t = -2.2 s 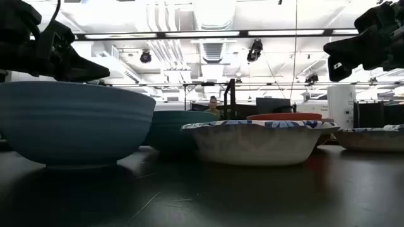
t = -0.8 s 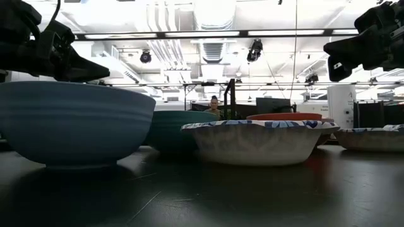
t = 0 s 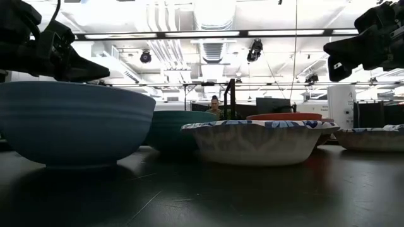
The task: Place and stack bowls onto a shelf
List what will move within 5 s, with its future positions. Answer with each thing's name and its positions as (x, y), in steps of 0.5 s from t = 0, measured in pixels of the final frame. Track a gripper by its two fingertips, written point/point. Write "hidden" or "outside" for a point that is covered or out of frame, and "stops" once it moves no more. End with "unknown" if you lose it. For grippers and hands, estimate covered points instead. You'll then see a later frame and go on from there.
left gripper: (109, 69)/(110, 74) (109, 61)/(110, 66) (97, 9)/(99, 18) outside outside outside outside outside outside outside outside
right gripper: (324, 46)/(324, 50) (324, 45)/(324, 49) (326, 7)/(326, 11) (304, 2)/(304, 5) (261, 15)/(261, 19) (227, 34)/(228, 37) (213, 57)/(216, 60) (199, 81)/(203, 83) (205, 73)/(208, 74) (253, 81)/(261, 80) (266, 103)/(275, 103)

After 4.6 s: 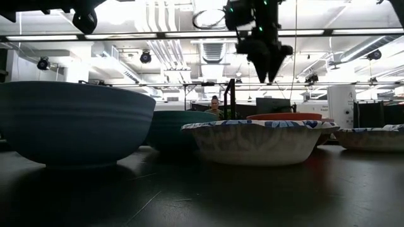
pink bowl: (306, 132) (306, 132) (301, 125) (276, 89) (221, 63) (186, 67) (190, 105) (190, 111) (191, 117) stops
right gripper: (262, 83)/(271, 83) (267, 108)/(276, 108) (268, 120)/(276, 120) (257, 82)/(261, 82) (211, 49)/(214, 50) (180, 52)/(183, 53) (183, 98)/(186, 96) (184, 104)/(187, 102) (184, 111)/(187, 108) (190, 77)/(193, 77) (205, 52)/(209, 53)

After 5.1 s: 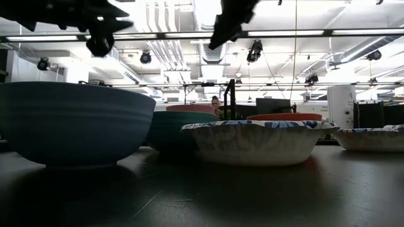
blue bowl: (73, 123) (73, 123) (73, 123) (73, 123) (67, 84) (61, 46) (97, 5) (178, 29) (180, 77) (182, 89) (184, 101)
left gripper: (129, 15)/(134, 24) (148, 44)/(146, 54) (96, 76)/(102, 76) (90, 104)/(103, 102) (89, 65)/(100, 65) (89, 25)/(97, 28) outside (159, 20)/(162, 23) (162, 73)/(165, 73) (166, 83)/(169, 82) (169, 93)/(173, 91)
right gripper: (209, 48)/(212, 50) (240, 46)/(243, 50) (257, 39)/(260, 43) (259, 40)/(262, 45) (259, 41)/(262, 45) (259, 41)/(262, 46) (259, 42)/(262, 46) stops

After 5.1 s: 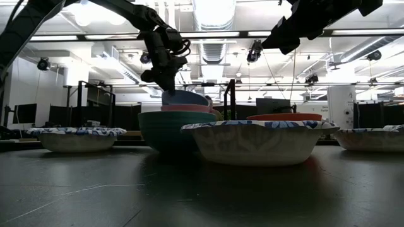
left gripper: (170, 96)/(174, 94) (181, 67)/(185, 65) (183, 69)/(187, 66) (179, 90)/(182, 87) (176, 89)/(180, 87) (173, 37)/(177, 33) (148, 23)/(151, 19) (136, 21)/(138, 16) (131, 21)/(133, 16) stops
right gripper: (261, 45)/(263, 49) (258, 41)/(260, 46) (251, 46)/(254, 50) (247, 48)/(250, 52) (243, 46)/(246, 50) (224, 33)/(226, 36) (193, 58)/(196, 60) (179, 80)/(183, 81) (174, 97)/(178, 98) (172, 99)/(175, 100) (169, 97)/(173, 99)

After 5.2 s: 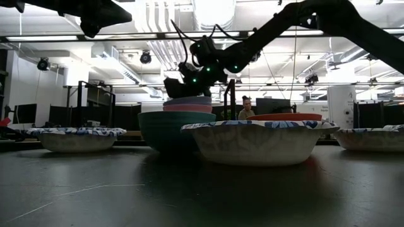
left gripper: (131, 21)/(133, 16) (139, 21)/(141, 16) (168, 27)/(170, 23) (203, 57)/(206, 53) (214, 88)/(218, 84) (213, 96)/(217, 93) (212, 100)/(216, 97) (212, 100)/(216, 97) (208, 94)/(212, 90) (187, 61)/(191, 57) (98, 80)/(101, 78)
right gripper: (169, 97)/(172, 98) (175, 64)/(179, 66) (207, 16)/(210, 18) (237, 2)/(239, 5) (241, 7)/(241, 11) (241, 11)/(241, 15) (241, 11)/(241, 15) (241, 11)/(241, 15) (242, 9)/(242, 13) (248, 0)/(249, 1) (252, 8)/(254, 13)

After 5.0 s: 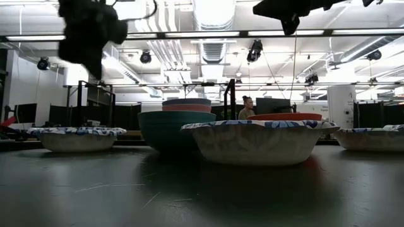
paper bowl with blue patterned rim: (77, 139) (77, 139) (77, 139) (77, 139) (74, 130) (121, 96) (123, 113) (132, 114) (131, 119) (129, 123) (129, 123)
left gripper: (98, 80)/(101, 78) (86, 120)/(92, 116) (97, 131)/(99, 127) (96, 141)/(98, 136) (85, 125)/(88, 121) (109, 82)/(112, 78) (117, 106)/(120, 103) (131, 105)/(134, 103) (142, 94)/(145, 91) (152, 82)/(156, 79) (158, 100)/(166, 99)
right gripper: (252, 8)/(254, 13) (254, 3)/(255, 9) (256, 0)/(258, 4) (256, 0)/(258, 5) (258, 2)/(258, 8) (257, 1)/(258, 7) (257, 1)/(258, 7) (257, 2)/(258, 8) (260, 8)/(261, 14) (263, 15)/(264, 20) (268, 8)/(270, 13)

